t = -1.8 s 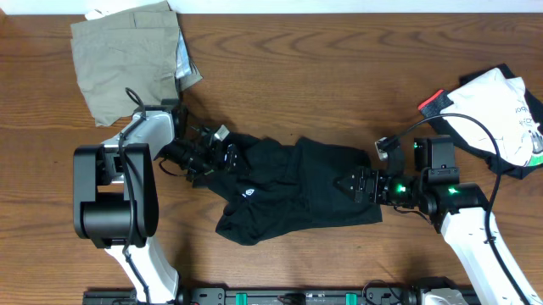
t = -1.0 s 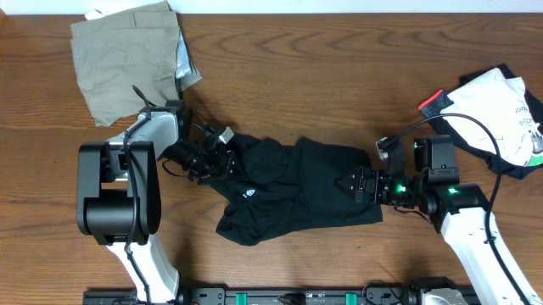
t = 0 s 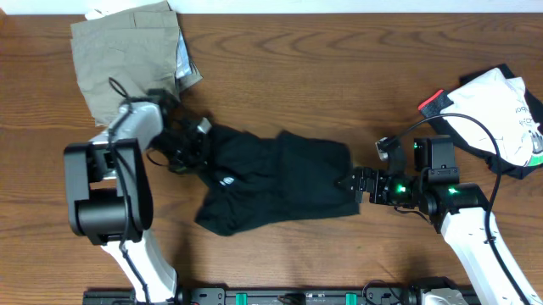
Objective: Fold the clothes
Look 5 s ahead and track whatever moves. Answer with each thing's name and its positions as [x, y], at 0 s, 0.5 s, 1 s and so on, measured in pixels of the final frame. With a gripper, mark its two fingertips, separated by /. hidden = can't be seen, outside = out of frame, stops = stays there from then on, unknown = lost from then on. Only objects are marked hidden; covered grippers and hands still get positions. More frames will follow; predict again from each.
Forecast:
black garment: [271, 180] [256, 170] [255, 164] [270, 164] [276, 166] stops
robot's left gripper: [213, 169]/[213, 169] [190, 153]/[191, 153] [200, 142]/[201, 141] [246, 142]/[247, 142] [267, 140]/[288, 139] [246, 141]/[274, 139] [234, 155]/[258, 152] [219, 161]/[242, 155] [225, 172]/[247, 166] [230, 165]/[251, 159] [232, 163]/[253, 156]
robot's right gripper: [336, 182]/[363, 186] [338, 181]/[367, 185] [344, 178]/[375, 182] [343, 182]/[374, 188] [342, 183]/[373, 189] [337, 182]/[367, 187] [310, 161]/[336, 163] [290, 173]/[318, 184] [294, 171]/[313, 175] [298, 181]/[298, 181] [293, 193]/[293, 193]

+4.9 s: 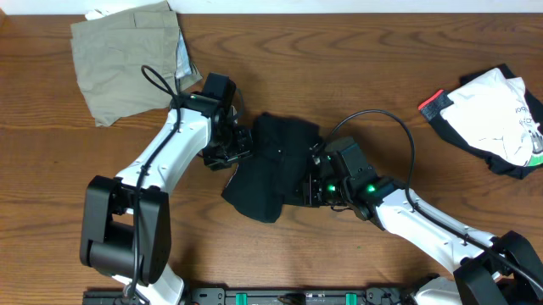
black garment: [275, 168] [277, 178] [277, 188] stops
robot's left gripper: [232, 164]/[253, 157] [233, 160]/[254, 153] [233, 161]/[255, 154] [233, 163]/[254, 156] [233, 162]/[254, 155] [233, 161]/[255, 154] [233, 167]/[255, 161] [258, 174]/[276, 174] [264, 192]/[270, 192] [262, 200]/[268, 199] [258, 204]/[264, 203]
robot's right gripper: [295, 191]/[295, 191] [295, 198]/[295, 198] [285, 222]/[285, 222] [277, 225]/[289, 226] [307, 174]/[318, 177] [290, 158]/[291, 158] [287, 169]/[288, 170] [294, 146]/[295, 146] [297, 136]/[298, 137] [281, 146]/[283, 147] [282, 148]/[285, 149]

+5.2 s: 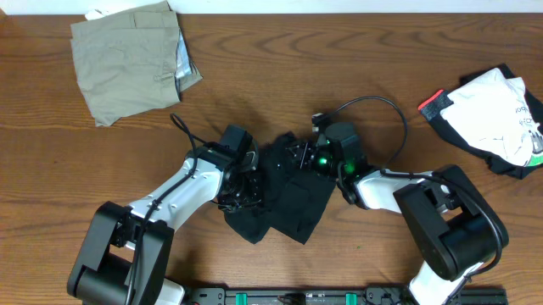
robot's left gripper: [257, 207]/[262, 206] [254, 211]/[260, 210] [249, 213]/[251, 213] [222, 177]/[245, 174] [216, 172]/[239, 168] [230, 159]/[251, 156] [217, 157]/[239, 152] [212, 161]/[240, 153] stops
robot's right gripper: [286, 146]/[289, 147] [300, 141]/[302, 142] [296, 139]/[314, 144] [304, 136]/[317, 141] [304, 158]/[321, 159] [279, 193]/[296, 192] [284, 196]/[284, 196] [300, 214]/[300, 214] [331, 199]/[331, 199] [308, 191]/[308, 191] [296, 207]/[296, 207]

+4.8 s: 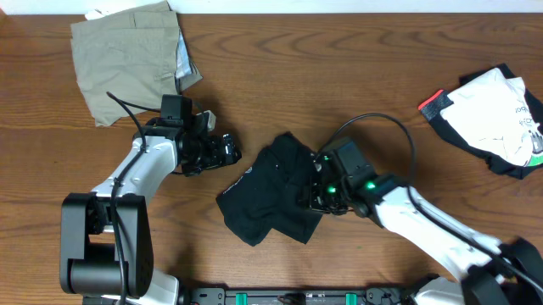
black garment: [277, 190] [286, 188] [294, 187] [303, 186] [303, 186] [303, 186] [314, 185] [314, 176] [268, 132] [223, 89] [186, 57]
robot's left gripper: [210, 163]/[240, 155] [210, 164]/[240, 156] [215, 163]/[245, 155] [249, 168]/[275, 164] [246, 181]/[274, 177] [269, 186]/[296, 184] [293, 185]/[303, 183] [297, 181]/[298, 181] [275, 109]/[276, 109] [208, 63]/[209, 63] [169, 44]/[172, 43]
robot's right gripper: [297, 201]/[297, 201] [304, 210]/[304, 210] [328, 192]/[328, 192] [337, 159]/[341, 160] [335, 147]/[367, 160] [356, 150]/[390, 167] [362, 152]/[397, 169] stops

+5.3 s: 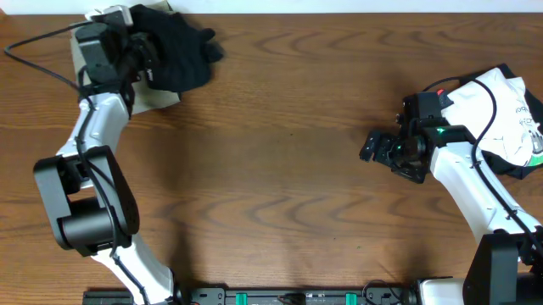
black garment: [171, 49] [135, 65] [132, 67] stops
robot's left gripper: [146, 36]/[149, 35] [101, 51]/[105, 49] [84, 86]/[112, 68] [79, 80]/[108, 60] [93, 70]/[111, 47] [90, 56]/[106, 36] [68, 45]/[92, 24] [41, 50]/[52, 23] [40, 1]/outside [94, 39]/[129, 21] [99, 64]/[131, 46]

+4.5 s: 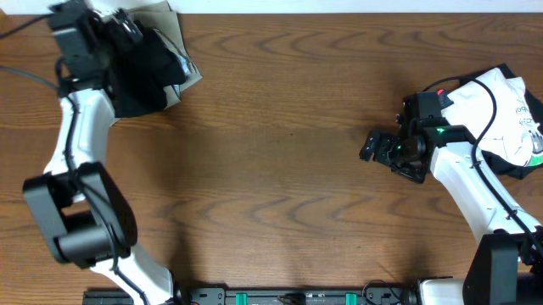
robot's left gripper: [94, 39]/[129, 21] [99, 64]/[131, 46] [96, 62]/[129, 45] [61, 8]/outside [98, 65]/[130, 48] [81, 48]/[116, 29] [94, 62]/[130, 44] [113, 86]/[146, 71] [76, 29]/[114, 9] [84, 41]/[120, 26] [91, 60]/[124, 46]

